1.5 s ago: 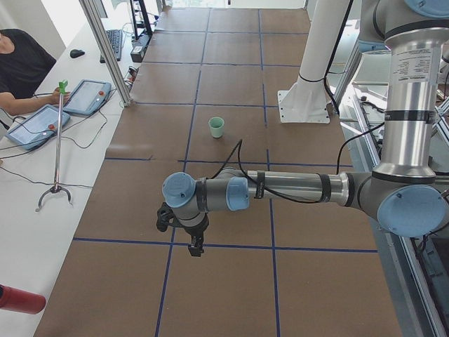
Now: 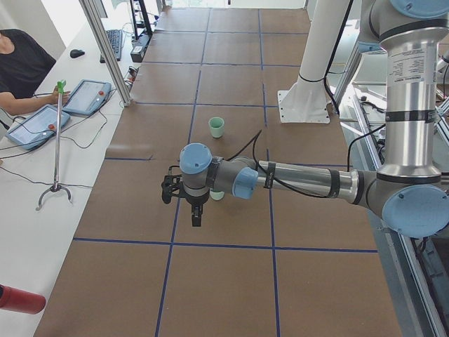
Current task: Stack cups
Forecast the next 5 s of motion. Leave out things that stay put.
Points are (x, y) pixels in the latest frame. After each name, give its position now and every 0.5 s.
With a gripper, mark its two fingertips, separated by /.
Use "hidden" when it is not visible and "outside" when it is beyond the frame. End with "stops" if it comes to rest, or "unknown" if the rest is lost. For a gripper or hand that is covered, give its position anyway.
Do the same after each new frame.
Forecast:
light green cup: (217, 190) (217, 190) (217, 190) (217, 190) (216, 184) (214, 173) (211, 162) (205, 128) (210, 114) (213, 116) (215, 120)
black robot gripper: (196, 226)/(197, 216) (206, 216)/(207, 206) (212, 211)/(212, 201) (215, 207)/(215, 197) (216, 198)/(215, 189) (214, 183)/(214, 177) (213, 169)/(213, 165) (209, 133)/(209, 130) (214, 119)/(213, 116) (217, 118)/(216, 115) (217, 120)/(217, 117)

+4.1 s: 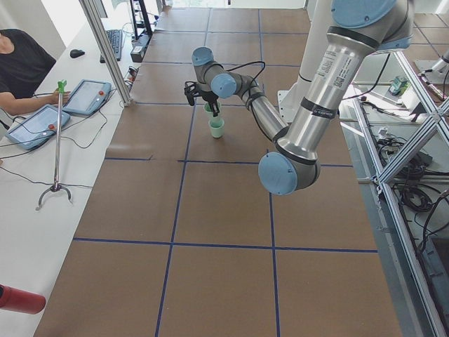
light green cup: (212, 112) (213, 117) (215, 121) stops
black robot gripper: (216, 117)/(215, 114) (217, 119)/(216, 116) (218, 121)/(217, 118) (215, 124)/(214, 121) (205, 131)/(204, 126) (196, 145)/(196, 139) (194, 190)/(195, 184) (191, 235)/(194, 230) (191, 258)/(195, 253) (194, 261)/(197, 256) (196, 265)/(198, 259)

